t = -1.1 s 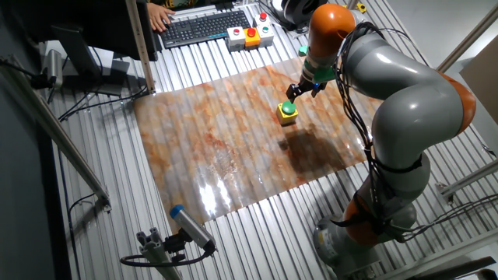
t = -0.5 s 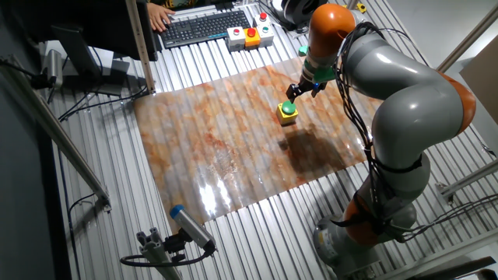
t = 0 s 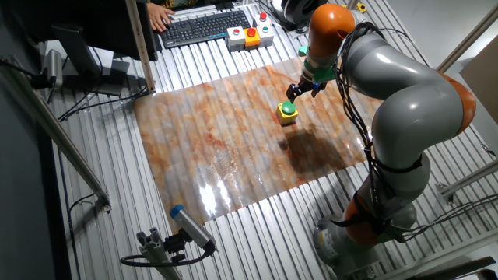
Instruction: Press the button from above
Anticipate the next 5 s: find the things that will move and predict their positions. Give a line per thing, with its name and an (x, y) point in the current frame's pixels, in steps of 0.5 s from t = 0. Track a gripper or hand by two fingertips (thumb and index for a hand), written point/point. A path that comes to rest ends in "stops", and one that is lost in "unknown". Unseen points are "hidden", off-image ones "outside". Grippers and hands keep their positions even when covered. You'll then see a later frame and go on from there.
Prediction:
black two-finger gripper: (293, 103)/(314, 97) (294, 102)/(312, 99) (295, 100)/(310, 101) (291, 97)/(311, 99) (290, 96)/(310, 98) (293, 96)/(307, 98) (292, 95)/(307, 97) (288, 90)/(307, 93) (285, 93)/(304, 96) (282, 96)/(301, 100) (282, 97)/(300, 100)

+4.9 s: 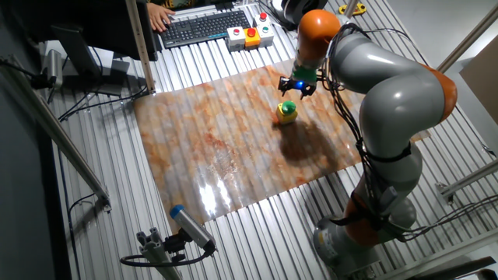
black two-finger gripper: (282, 96)/(301, 100) (278, 97)/(296, 100) (274, 100)/(292, 103) (272, 101)/(290, 105) (271, 103)/(289, 106) (270, 103)/(288, 107) (272, 103)/(290, 106) (279, 102)/(297, 106) (287, 103)/(304, 107) stops
human hand: (174, 12)/(170, 23) (174, 13)/(170, 23) (174, 13)/(170, 23) (174, 13)/(170, 23) (174, 13)/(170, 23) (174, 13)/(170, 23) (174, 13)/(170, 23) (190, 11)/(188, 19) (221, 6)/(225, 12) (223, 8)/(227, 16) (225, 10)/(229, 20)

